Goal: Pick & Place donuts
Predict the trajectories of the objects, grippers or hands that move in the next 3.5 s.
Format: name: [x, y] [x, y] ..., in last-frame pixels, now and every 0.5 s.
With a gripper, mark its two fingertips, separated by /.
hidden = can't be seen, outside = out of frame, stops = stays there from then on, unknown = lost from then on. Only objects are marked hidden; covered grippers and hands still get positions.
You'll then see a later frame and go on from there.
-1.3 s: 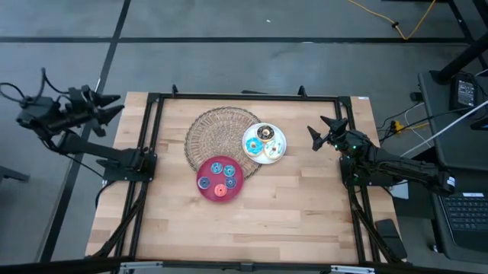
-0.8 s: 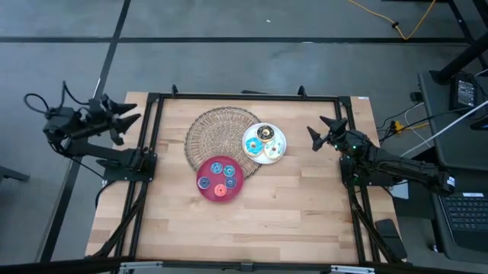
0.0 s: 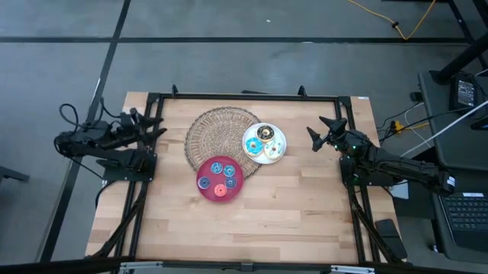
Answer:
robot's left gripper: [163, 119]/[166, 127] [181, 137]/[181, 147] [188, 148]/[187, 158] [193, 155]/[191, 164] stops

